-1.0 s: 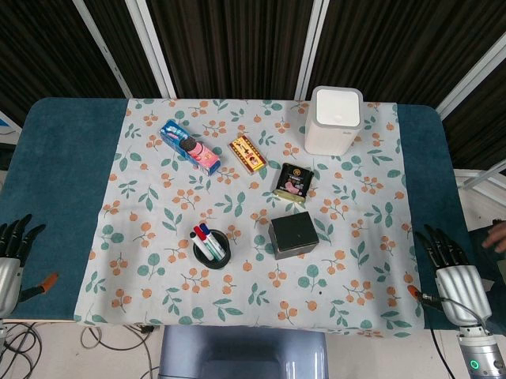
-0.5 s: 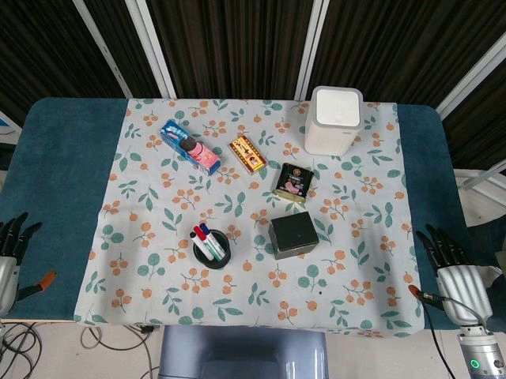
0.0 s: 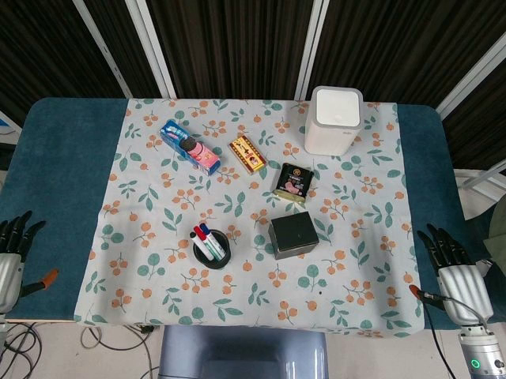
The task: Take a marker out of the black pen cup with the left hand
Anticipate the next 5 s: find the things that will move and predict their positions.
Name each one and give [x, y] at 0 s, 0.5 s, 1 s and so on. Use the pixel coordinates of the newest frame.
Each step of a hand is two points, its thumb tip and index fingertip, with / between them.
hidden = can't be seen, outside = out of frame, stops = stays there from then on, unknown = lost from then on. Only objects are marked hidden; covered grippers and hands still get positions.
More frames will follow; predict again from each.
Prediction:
white marker with black cap: [203, 248] [203, 248] [203, 248] [203, 248] [204, 248] [204, 248] [202, 245] [204, 248] [203, 249] [202, 248] [195, 242]
left robot hand: [58, 269]/[45, 222] [80, 260]/[77, 215] [147, 256]/[155, 219] [184, 255]/[191, 231] [190, 252]/[195, 234] [194, 251]/[200, 234] [193, 248]/[198, 231] [195, 246]/[198, 233] [195, 246]/[197, 234] [195, 245]/[197, 234] [186, 240]/[188, 230]

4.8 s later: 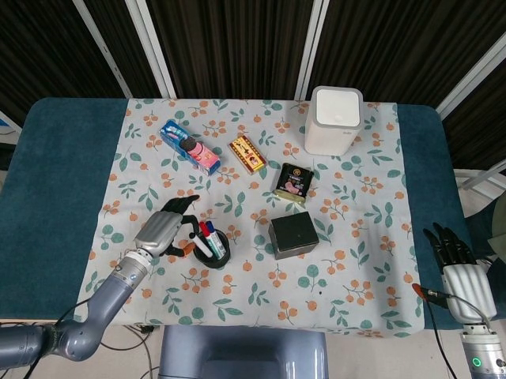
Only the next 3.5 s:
white marker with black cap: [202, 246] [183, 235] [155, 234] [148, 241] [169, 252] [176, 246] [177, 235] [177, 235]
left robot hand: [195, 243]/[197, 234] [174, 235]/[176, 225] [145, 234]/[145, 224] [139, 239]/[139, 230] [162, 248]/[163, 240] [163, 238]/[165, 220] [138, 222]/[139, 184] [89, 242]/[87, 202]

